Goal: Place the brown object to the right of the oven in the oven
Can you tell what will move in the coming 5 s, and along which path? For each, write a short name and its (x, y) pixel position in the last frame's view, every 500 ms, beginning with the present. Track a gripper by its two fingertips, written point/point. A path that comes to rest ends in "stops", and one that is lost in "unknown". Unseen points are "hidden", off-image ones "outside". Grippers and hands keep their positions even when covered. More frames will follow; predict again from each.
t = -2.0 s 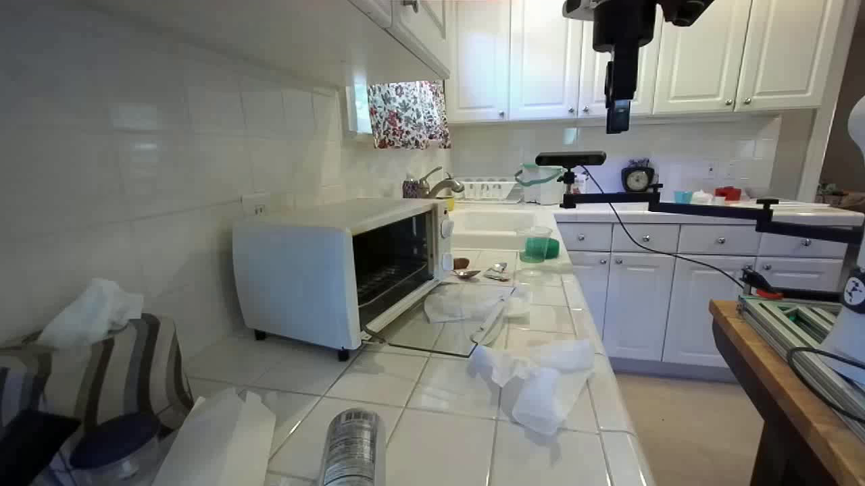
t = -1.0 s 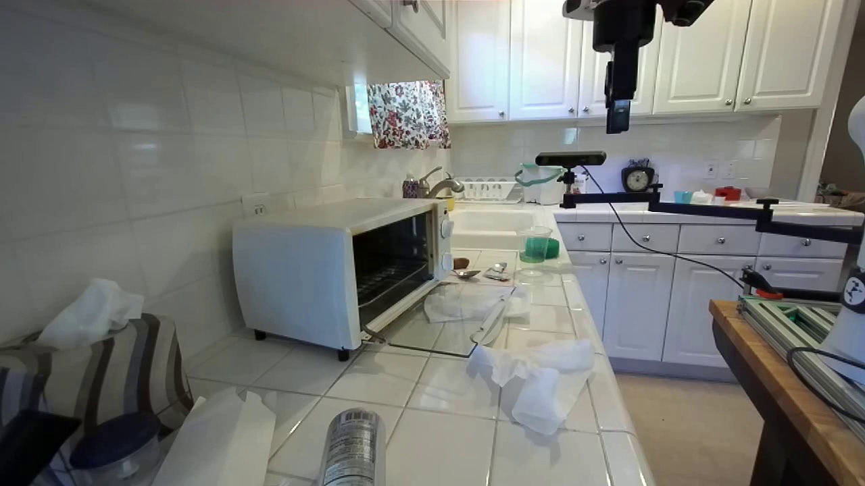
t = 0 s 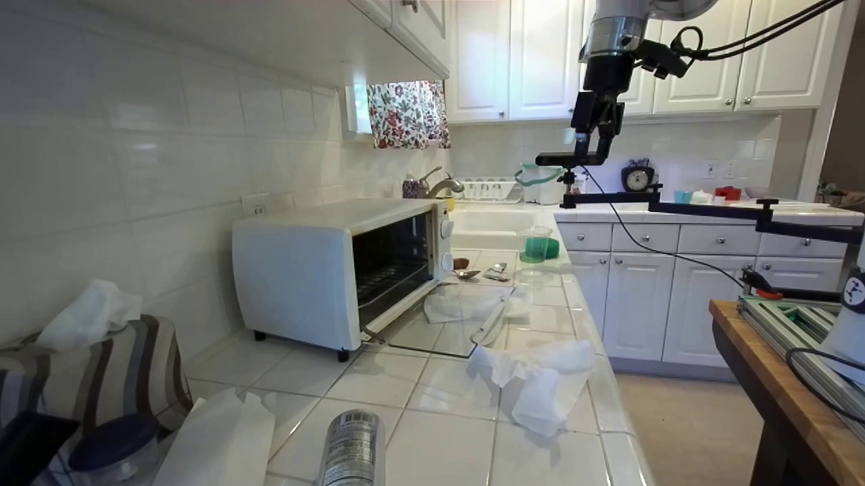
gripper: (600, 157)/(581, 156) (595, 155)/(578, 154) (586, 154)/(577, 153) (571, 167)/(568, 167) (566, 169)/(565, 172) (567, 177)/(568, 175) (559, 181)/(563, 177) (557, 194)/(559, 193) (548, 197)/(550, 199) (531, 199)/(530, 203) (529, 217)/(528, 222)

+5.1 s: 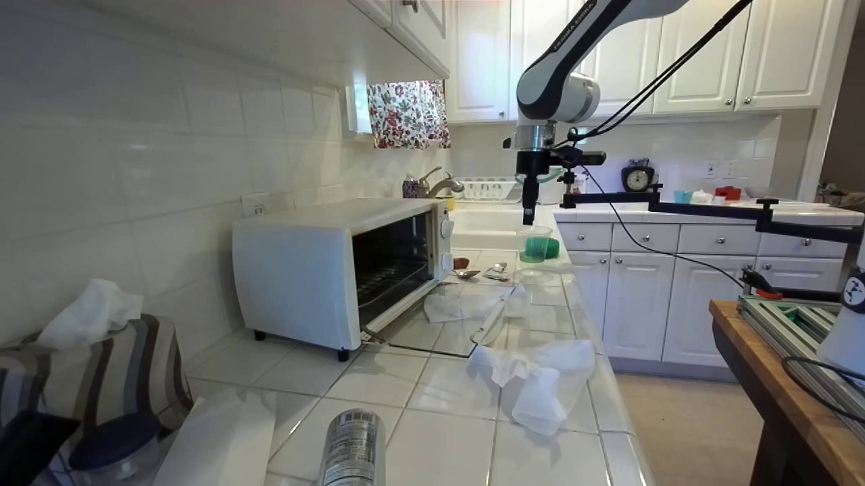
gripper: (530, 220)/(529, 225) (530, 224)/(528, 229) (525, 227)/(524, 233) (518, 231)/(517, 237) (520, 240)/(520, 243) (521, 242)/(521, 242) (522, 241)/(522, 241) (533, 230)/(533, 230) (545, 227)/(545, 227) (552, 225)/(552, 225) (547, 220)/(547, 220)

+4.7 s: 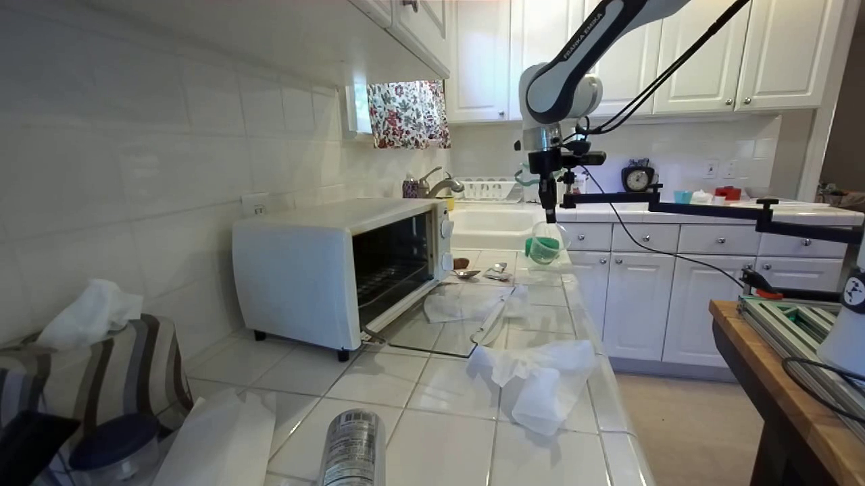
clear plastic cup: (546, 243) (552, 261) (539, 269) (527, 267) (533, 267) (549, 266) (546, 267) (542, 267) (532, 267) (537, 268) (548, 265)
gripper: (552, 222)/(552, 222) (546, 219)/(546, 220) (546, 218)/(544, 221) (532, 202)/(531, 208) (532, 208)/(544, 210) (532, 205)/(544, 210) (525, 202)/(532, 209) (512, 209)/(517, 217) (498, 216)/(502, 225) (496, 217)/(499, 225) (491, 224)/(493, 235)

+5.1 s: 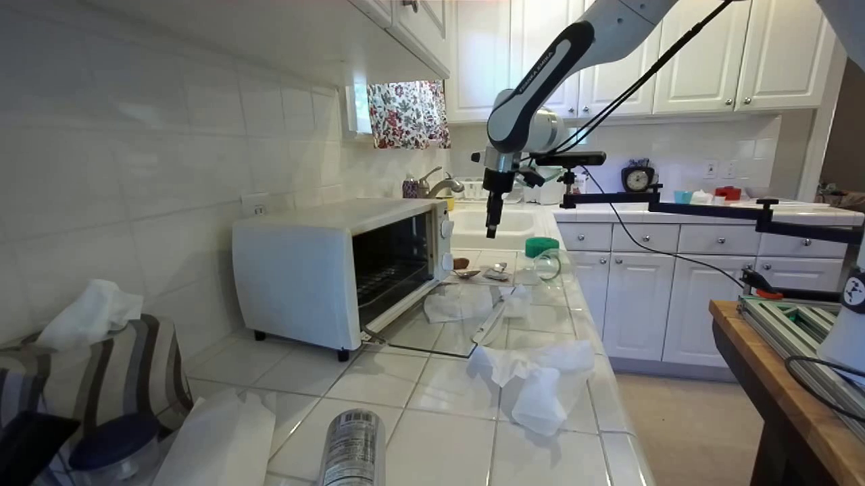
brown oblong object: (456, 263) (456, 263) (456, 263) (456, 263) (456, 263) (456, 263) (464, 258) (476, 251) (478, 249) (473, 255) (463, 264)
gripper: (490, 226)/(492, 237) (474, 234)/(475, 245) (463, 241)/(464, 252) (456, 251)/(456, 261) (456, 260)/(456, 267) (454, 264)/(454, 266) (459, 261)/(459, 263) (479, 252)/(481, 255) (474, 250)/(477, 252) (472, 257)/(475, 259) (461, 268)/(465, 271)

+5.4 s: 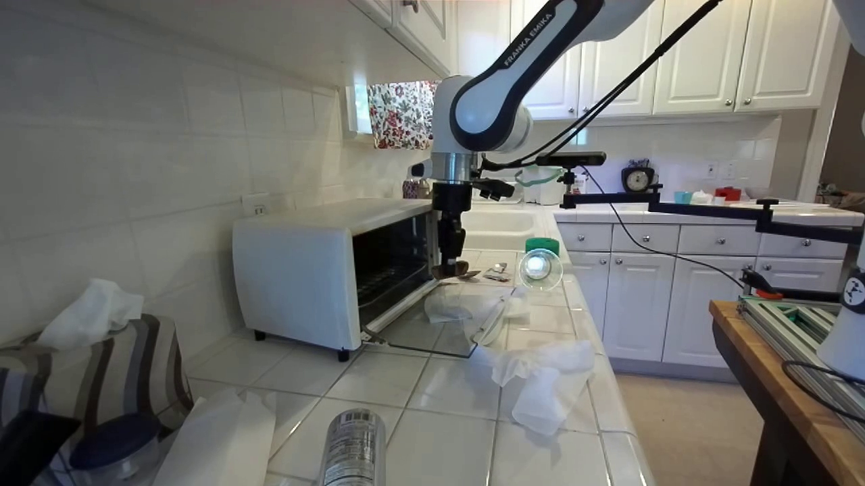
brown oblong object: (451, 270) (450, 271) (447, 273) (440, 279) (425, 283) (411, 281) (411, 279) (411, 277) (416, 278) (419, 279) (409, 282)
gripper: (447, 271)/(450, 275) (444, 274)/(446, 277) (444, 274)/(446, 278) (434, 282)/(438, 287) (422, 280)/(425, 286) (404, 283)/(406, 291) (400, 279)/(401, 289) (395, 270)/(396, 281) (401, 267)/(402, 279) (410, 267)/(413, 279) (397, 271)/(400, 284)

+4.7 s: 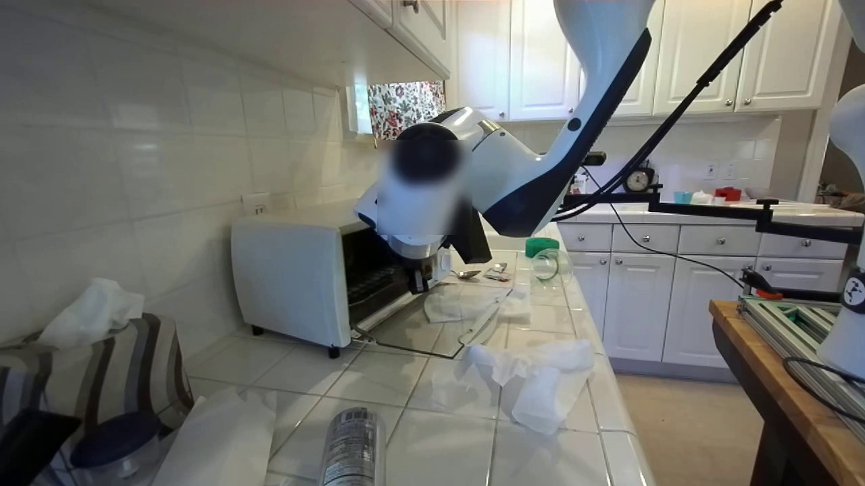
gripper: (406, 266)/(409, 278) (396, 272)/(399, 284) (403, 254)/(402, 267) (403, 257)/(398, 269) (393, 251)/(387, 262) (388, 254)/(381, 265) (373, 261)/(366, 271) (376, 248)/(354, 279) (379, 246)/(352, 283) (380, 245)/(353, 281) (384, 238)/(356, 275)

